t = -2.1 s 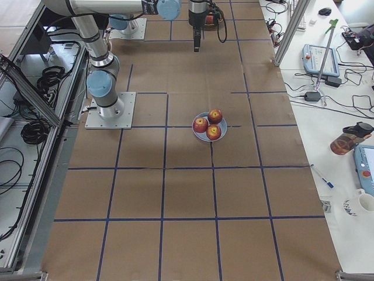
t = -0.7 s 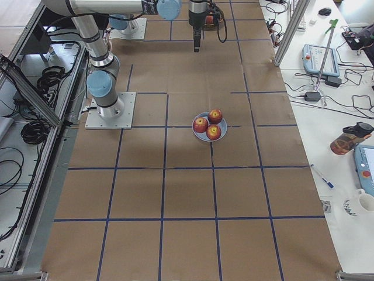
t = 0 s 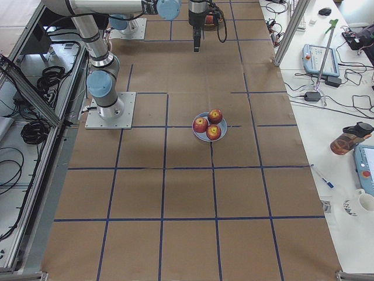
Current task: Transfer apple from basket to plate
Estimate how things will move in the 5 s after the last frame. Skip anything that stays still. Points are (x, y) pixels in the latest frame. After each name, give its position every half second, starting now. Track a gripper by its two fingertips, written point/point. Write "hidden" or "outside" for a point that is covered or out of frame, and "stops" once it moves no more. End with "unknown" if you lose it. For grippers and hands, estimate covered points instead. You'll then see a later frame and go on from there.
robot's left gripper: outside outside outside outside/(206, 3) (211, 4)/(207, 10) (211, 8)/(208, 14) (211, 11)/(208, 17) (211, 15)/(208, 21) (210, 18)/(208, 22) (210, 17)/(208, 21) (212, 15)/(210, 19)

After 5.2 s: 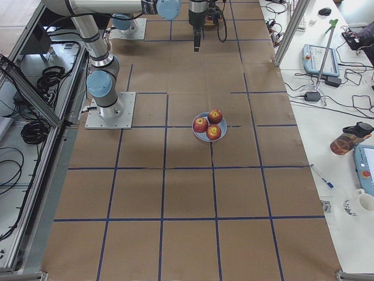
red-yellow apple: hidden (207, 40) (207, 46) (206, 52) (206, 59) stops
robot's left gripper: (211, 18)/(210, 22) (208, 36)/(208, 41) (207, 53)/(207, 58) (206, 59)/(206, 64) (206, 60)/(206, 65) (206, 58)/(206, 66) (208, 52)/(208, 61) (208, 28)/(208, 37) (206, 1)/(204, 8) outside outside
robot's right gripper: (196, 40)/(196, 51) (196, 40)/(196, 51) (196, 40)/(196, 52) (196, 40)/(196, 52) (196, 40)/(196, 52) (196, 40)/(196, 52) (196, 40)/(196, 52) (196, 40)/(196, 52) (196, 40)/(196, 52) (199, 39)/(199, 51) (206, 38)/(205, 49)

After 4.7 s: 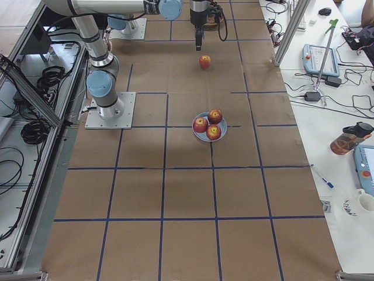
red-yellow apple: (205, 61) (205, 61) (205, 61) (205, 61) (205, 61) (205, 61) (206, 62) (209, 62) (212, 68) (212, 86) (212, 104)
robot's right gripper: (202, 39)/(201, 51) (207, 38)/(206, 49) (208, 41)/(207, 51) (207, 49)/(207, 58) (206, 57)/(206, 66) (206, 60)/(205, 69) (207, 62)/(207, 68) (210, 54)/(210, 60) (213, 71)/(214, 78) (210, 97)/(212, 104) (211, 113)/(212, 121)

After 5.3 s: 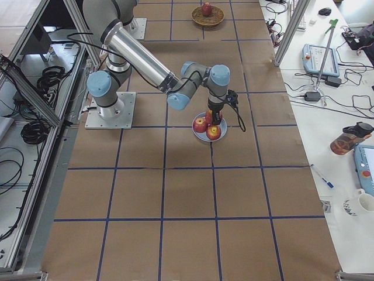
robot's right gripper: (212, 117)/(214, 125) (212, 116)/(214, 125) (213, 112)/(216, 126) (219, 96)/(224, 110) (215, 75)/(219, 89) stops

